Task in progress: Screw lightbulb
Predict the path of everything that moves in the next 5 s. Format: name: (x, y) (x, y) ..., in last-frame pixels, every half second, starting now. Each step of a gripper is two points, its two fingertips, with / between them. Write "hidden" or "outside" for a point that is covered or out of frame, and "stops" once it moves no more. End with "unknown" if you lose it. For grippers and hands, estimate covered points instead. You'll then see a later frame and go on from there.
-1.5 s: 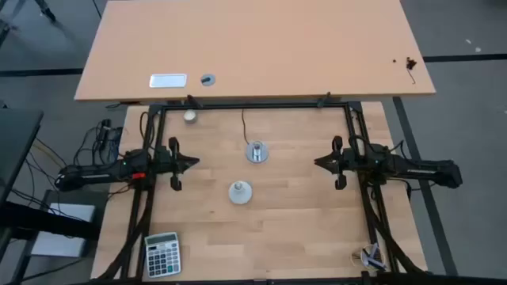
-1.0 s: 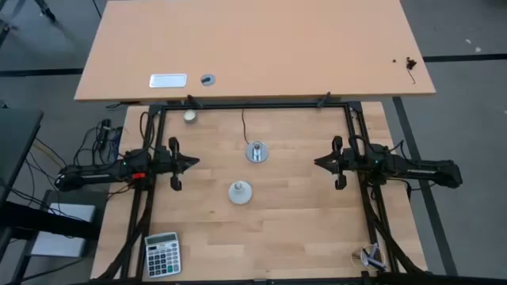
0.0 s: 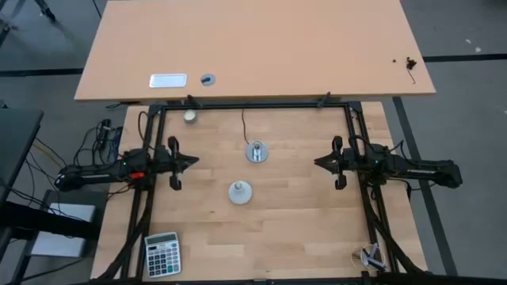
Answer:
white lightbulb: (240, 192) (240, 192) (240, 192) (240, 192) (240, 192) (240, 192) (240, 192) (240, 192) (248, 184) (258, 174) (264, 164)
robot's left gripper: (199, 159)/(199, 160) (193, 153)/(194, 154) (196, 158)/(195, 162) (208, 163)/(206, 170) (221, 173)/(219, 182) (232, 186)/(231, 195) (238, 180)/(239, 192) (245, 181)/(245, 192) (247, 183)/(247, 189) (260, 167)/(259, 173) (256, 146)/(255, 153)

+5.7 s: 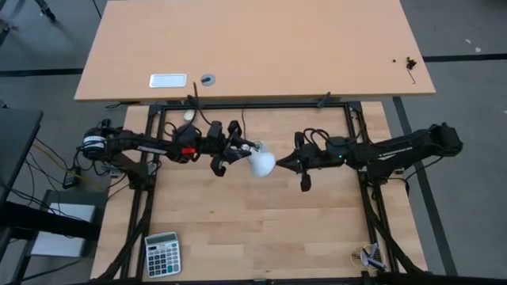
white lightbulb: (261, 162) (269, 165) (310, 163) (329, 157) (330, 156) (328, 158) (327, 161) (324, 163) (316, 163) (297, 160) (280, 161)
robot's left gripper: (254, 146)/(251, 153) (255, 152)/(253, 156) (256, 160)/(256, 160) (255, 163)/(255, 163) (254, 160)/(254, 161) stops
robot's right gripper: (275, 162)/(275, 161) (280, 150)/(280, 149) (279, 149)/(279, 149) (294, 154)/(296, 152) (310, 152)/(312, 152) (336, 145)/(337, 145) (338, 152)/(338, 152) (311, 148)/(311, 147) (330, 158)/(331, 158) (307, 153)/(307, 153) (297, 160)/(299, 158)

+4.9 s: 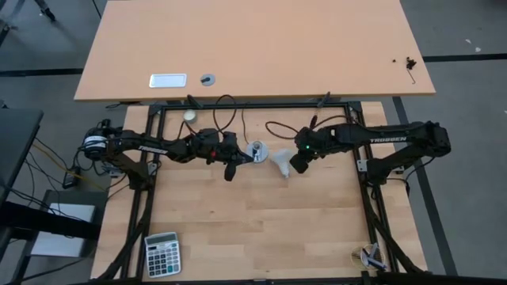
white lightbulb: (282, 161) (272, 163) (262, 166) (260, 159) (259, 139) (256, 128) (255, 121) (255, 118) (255, 114) (258, 107) (251, 115)
robot's left gripper: (254, 159)/(254, 159) (254, 158)/(254, 158) (254, 158)/(254, 158) (254, 147)/(254, 147) (248, 131)/(248, 131) (246, 125)/(246, 125) (242, 117)/(242, 117) (243, 119)/(243, 120) (246, 121)/(246, 122) (236, 120)/(236, 120) (244, 125)/(242, 132)
robot's right gripper: (298, 155)/(300, 154) (277, 176)/(284, 169) (270, 182)/(276, 173) (269, 174)/(272, 168) (265, 148)/(268, 141) (263, 138)/(267, 131) (263, 130)/(267, 123) (259, 132)/(262, 125) (258, 128)/(262, 121) (260, 122)/(263, 114) (253, 129)/(256, 121)

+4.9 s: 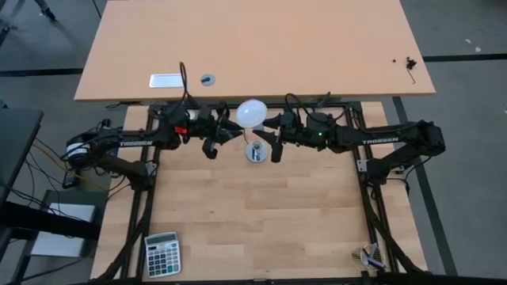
white lightbulb: (252, 114) (247, 120) (252, 123) (257, 117) (266, 125) (263, 130) (257, 134) stops
robot's left gripper: (243, 126)/(242, 131) (245, 121)/(244, 131) (246, 121)/(245, 132) (246, 124)/(246, 134) (243, 121)/(243, 131) (243, 118)/(243, 128) (243, 118)/(244, 127) (256, 120)/(257, 126) (257, 127)/(257, 127) (258, 130)/(258, 130) (258, 134)/(258, 134)
robot's right gripper: (254, 129)/(257, 121) (251, 134)/(253, 125) (249, 136)/(251, 128) (254, 130)/(257, 122) (263, 137)/(266, 130) (255, 142)/(258, 135) (254, 143)/(257, 137) (254, 143)/(258, 137) (254, 144)/(258, 137) (253, 145)/(257, 139) (251, 149)/(255, 143)

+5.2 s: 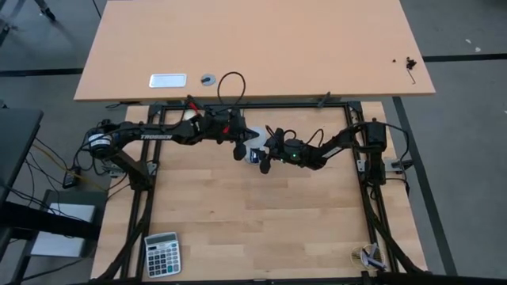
robot's right gripper: (251, 150)/(255, 143) (252, 153)/(256, 144) (264, 151)/(267, 143) (258, 152)/(259, 151) (257, 152)/(258, 152) (261, 155)/(261, 154) (264, 152)/(264, 152) (265, 151)/(265, 151) (265, 151)/(265, 151) (263, 150)/(263, 149) (259, 146)/(259, 145)

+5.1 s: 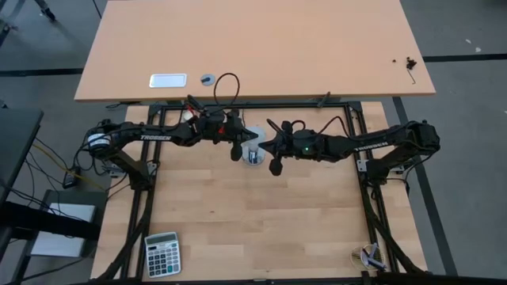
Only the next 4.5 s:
robot's right gripper: (259, 145)/(259, 144) (259, 142)/(259, 141) (258, 136)/(259, 136) (259, 133)/(259, 132) (261, 130)/(261, 129) (262, 127)/(263, 126) (262, 129)/(262, 128) (261, 136)/(262, 136) (265, 131)/(265, 130) (261, 135)/(261, 134)

